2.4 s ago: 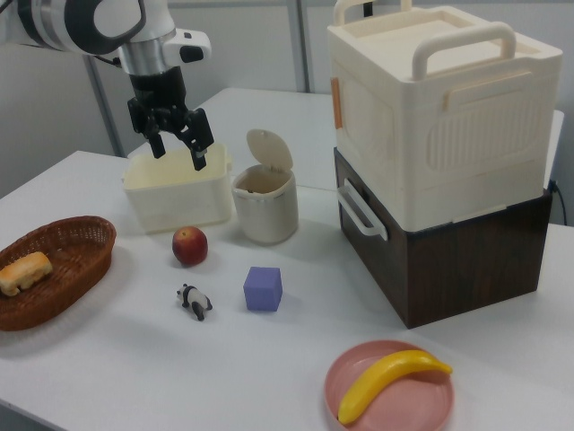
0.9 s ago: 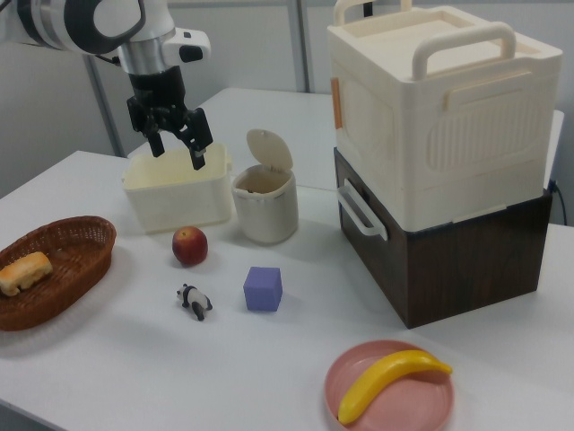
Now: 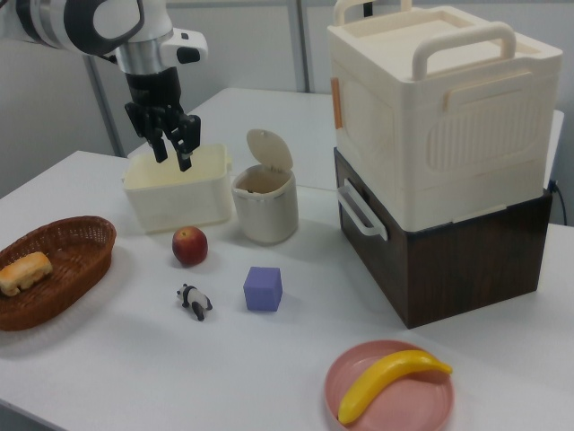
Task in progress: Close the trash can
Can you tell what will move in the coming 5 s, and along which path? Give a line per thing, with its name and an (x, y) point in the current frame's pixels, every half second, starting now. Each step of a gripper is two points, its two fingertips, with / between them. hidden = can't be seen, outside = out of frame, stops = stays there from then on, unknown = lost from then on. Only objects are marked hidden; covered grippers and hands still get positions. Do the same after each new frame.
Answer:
gripper: (189, 169)/(164, 161) (172, 167)/(172, 166) (172, 144)/(171, 144) (240, 119)/(239, 119) (279, 102)/(278, 102) (285, 107)/(284, 107) (279, 109)/(279, 109) (280, 118)/(279, 118) (280, 131)/(279, 131) (270, 142)/(270, 142) (265, 144)/(264, 144)

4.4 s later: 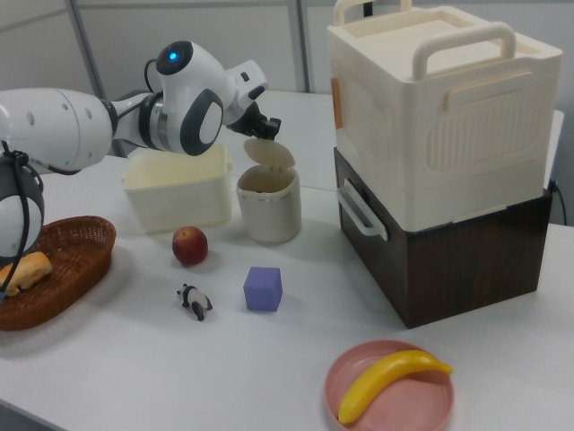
small white lidded trash can: (269, 192) (269, 195) (268, 198) stops
gripper: (272, 141)/(272, 141) (265, 144)/(265, 144) (261, 150)/(261, 150) (264, 154)/(264, 154) (271, 160)/(270, 160) (265, 175)/(264, 175) (264, 180)/(264, 180) (265, 185)/(265, 185) stops

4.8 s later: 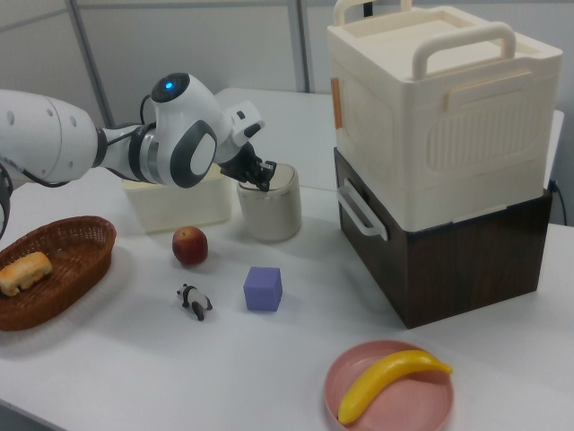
gripper: (267, 189)/(267, 189) (267, 188)/(267, 188) (268, 188)/(267, 188) (268, 188)/(267, 188) (267, 188)/(267, 188) (267, 188)/(267, 188) (268, 185)/(267, 185) (268, 180)/(268, 180) stops

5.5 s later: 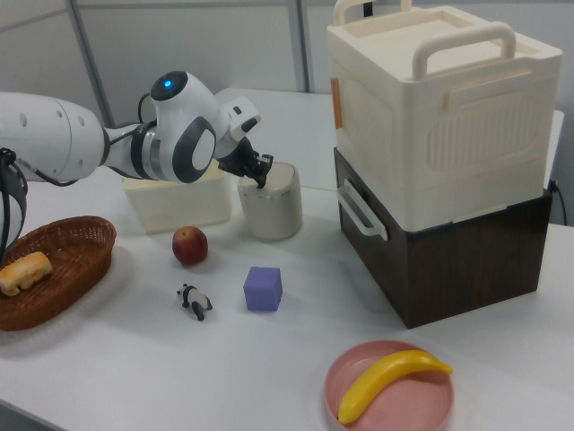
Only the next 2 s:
gripper: (264, 183)/(264, 183) (263, 167)/(262, 167) (229, 145)/(216, 144) (202, 174)/(166, 166) (216, 175)/(182, 163)

